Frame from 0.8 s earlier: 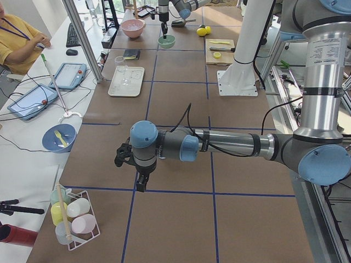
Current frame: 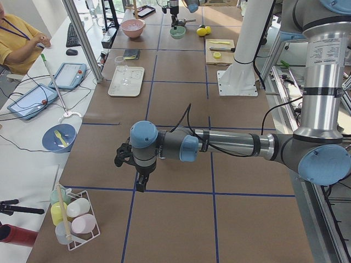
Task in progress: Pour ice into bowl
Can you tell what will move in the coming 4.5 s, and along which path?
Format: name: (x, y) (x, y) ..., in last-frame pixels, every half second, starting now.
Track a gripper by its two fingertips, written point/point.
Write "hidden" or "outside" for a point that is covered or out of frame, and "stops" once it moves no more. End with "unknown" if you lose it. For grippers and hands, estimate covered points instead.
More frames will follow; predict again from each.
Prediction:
robot's right gripper: (175, 31)/(175, 30) (176, 32)/(175, 32) (174, 32)/(173, 30) (171, 20)/(169, 16) (175, 6)/(174, 1) (178, 3)/outside (180, 4)/outside stops

